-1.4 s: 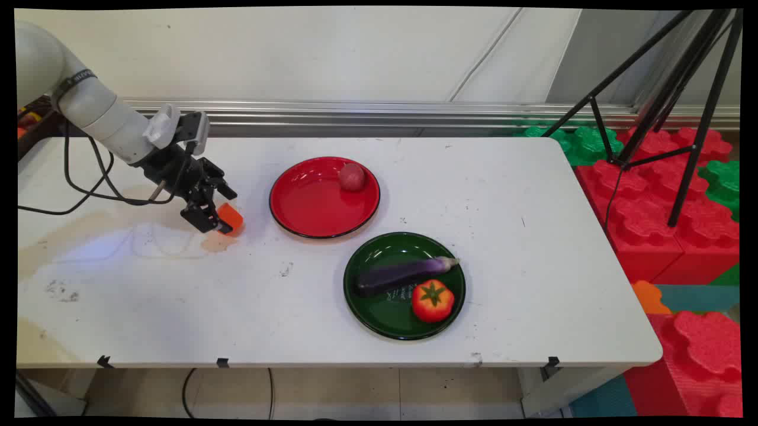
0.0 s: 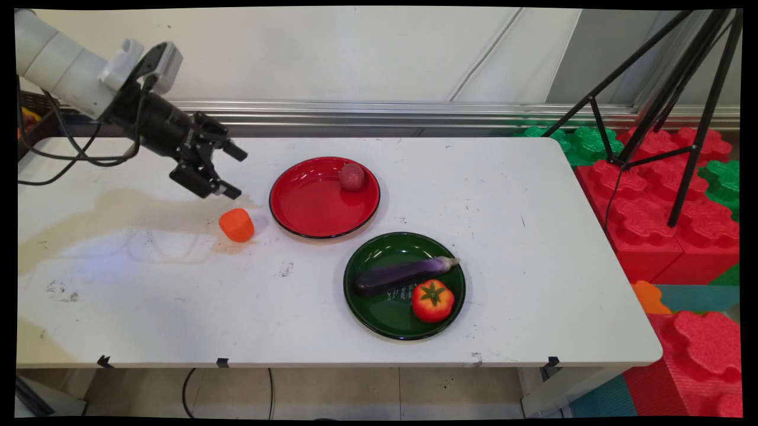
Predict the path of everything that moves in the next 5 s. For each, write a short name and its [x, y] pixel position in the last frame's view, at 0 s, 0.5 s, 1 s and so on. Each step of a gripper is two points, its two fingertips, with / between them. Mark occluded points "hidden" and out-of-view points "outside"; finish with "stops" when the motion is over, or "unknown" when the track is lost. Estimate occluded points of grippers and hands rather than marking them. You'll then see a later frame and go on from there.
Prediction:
purple eggplant: [404, 275] [404, 275] [404, 275] [404, 275] [404, 275] [404, 275] [404, 275] [406, 273] [409, 271] [405, 258] [383, 239]
black robot gripper: [238, 194]/[244, 156] [269, 194]/[277, 154] [310, 211]/[314, 168] [345, 238]/[346, 195] [362, 263]/[364, 219] [372, 283]/[375, 240] [373, 290]/[378, 252] [379, 284]/[384, 255] [385, 277]/[389, 257] [381, 263]/[386, 246] [358, 243]/[364, 227]

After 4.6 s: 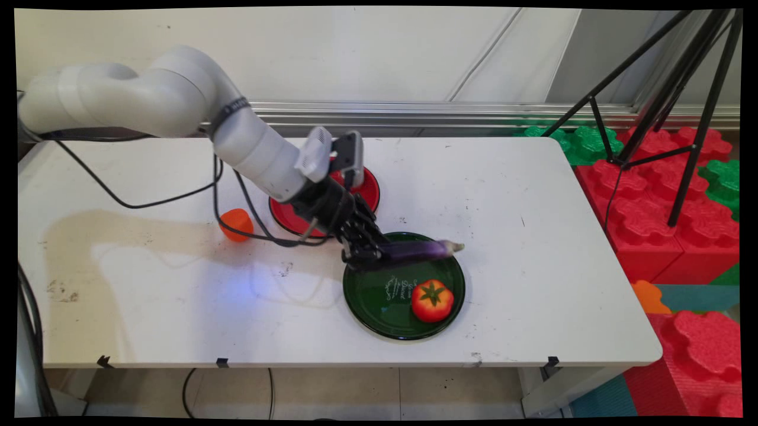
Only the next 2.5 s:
purple eggplant: [404, 254] [377, 236] [331, 230] [291, 242] [265, 258] [255, 270]
black robot gripper: [379, 259]/[385, 243] [352, 239]/[359, 223] [306, 233]/[314, 215] [269, 242]/[278, 226] [244, 260]/[253, 245] [230, 273]/[243, 240]

